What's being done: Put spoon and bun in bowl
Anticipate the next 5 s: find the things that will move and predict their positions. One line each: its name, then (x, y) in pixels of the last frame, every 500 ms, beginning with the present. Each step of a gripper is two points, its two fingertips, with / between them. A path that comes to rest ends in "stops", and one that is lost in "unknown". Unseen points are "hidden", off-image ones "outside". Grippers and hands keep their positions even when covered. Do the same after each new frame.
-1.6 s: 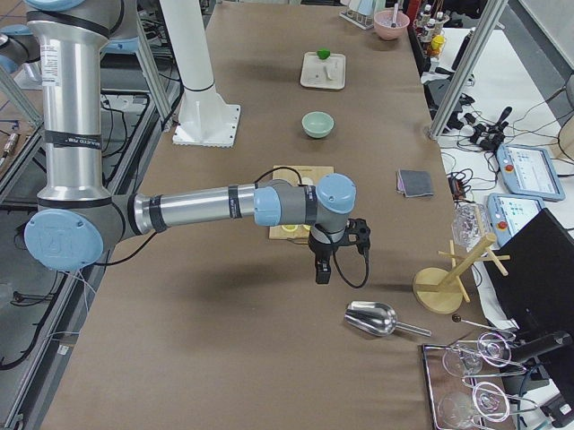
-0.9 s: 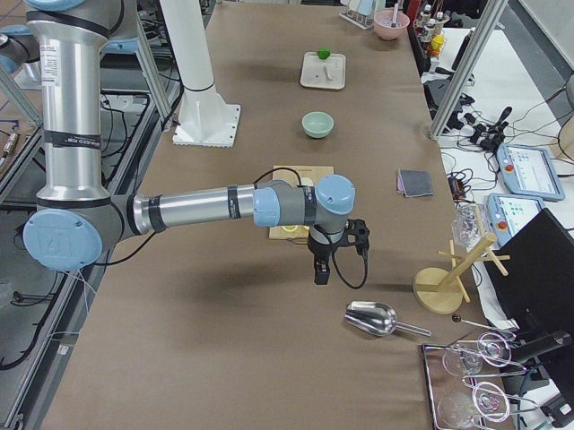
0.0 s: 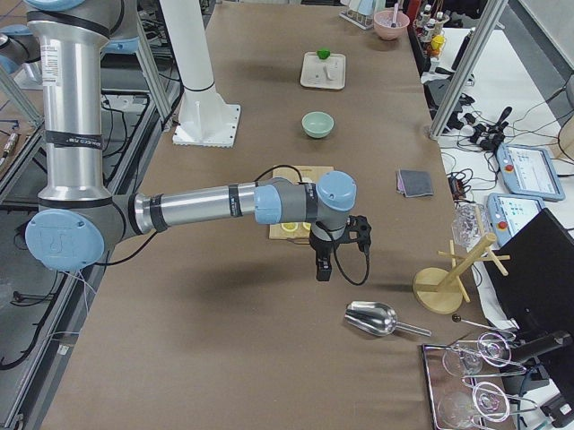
robot's left gripper: outside outside outside/(328, 3) (335, 32)/(322, 35) (336, 50)/(322, 54) (338, 61)/(323, 66) (337, 65)/(324, 69) (335, 66)/(324, 69) (332, 68)/(322, 71) (326, 69)/(321, 71) (327, 61)/(324, 62)
robot's right gripper: (317, 248)/(320, 277) (319, 246)/(322, 275) (324, 240)/(328, 269) (331, 225)/(338, 251) (330, 210)/(340, 235) (326, 194)/(335, 217) (325, 181)/(332, 203) (325, 178)/(332, 200) (325, 177)/(332, 199) (325, 176)/(333, 198) (325, 171)/(332, 193)

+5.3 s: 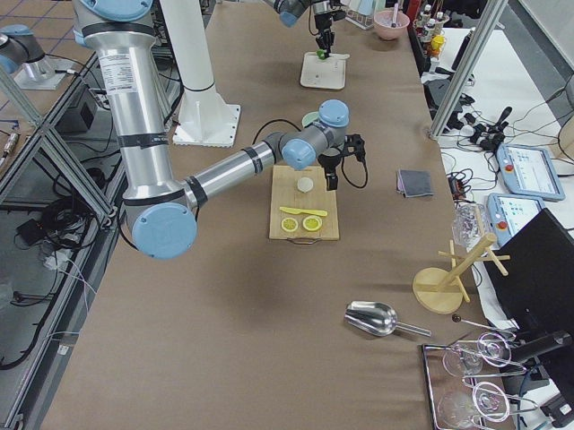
white spoon: (336, 56) (335, 68) (334, 79) (324, 88) (321, 94) (319, 100) hidden hidden hidden (309, 124) (309, 124)
white round bun: (305, 185) (305, 185) (305, 185) (305, 185) (309, 179) (314, 173) (318, 164) (320, 153) (319, 141) (318, 130) (318, 123)
robot's left gripper: (328, 57)/(326, 58) (330, 66)/(329, 66) (321, 84)/(321, 84) (316, 91)/(315, 92) (314, 93)/(313, 94) (312, 100)/(311, 101) (307, 108)/(307, 110) (307, 111)/(306, 112) (308, 114)/(307, 116) (309, 110)/(307, 115) (318, 78)/(312, 86)
robot's right gripper: (325, 168)/(330, 189) (314, 162)/(316, 181) (302, 163)/(304, 181) (303, 170)/(305, 187) (305, 179)/(306, 189) (313, 177)/(313, 183) (320, 160)/(320, 164) (321, 150)/(321, 153) (320, 146)/(320, 149) (318, 131)/(318, 135) (317, 116)/(317, 119)

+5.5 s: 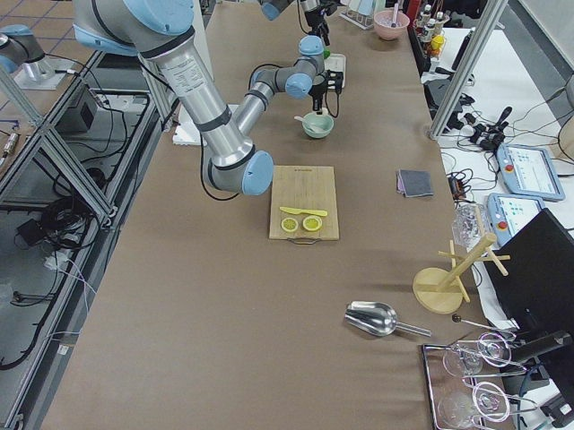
robot's left gripper: (327, 47)/(320, 54) (329, 46)/(321, 54) (329, 47)/(321, 55) (330, 46)/(322, 54) (332, 41)/(326, 50) (332, 4)/(327, 12) outside outside stops
robot's right gripper: (320, 111)/(320, 113) (320, 99)/(318, 111) (322, 91)/(319, 108) (328, 104)/(327, 121) (340, 140)/(343, 158) (356, 192)/(359, 212) (322, 256)/(327, 284) (303, 268)/(303, 299) (304, 261)/(303, 291) (306, 258)/(306, 289) (308, 257)/(308, 287)

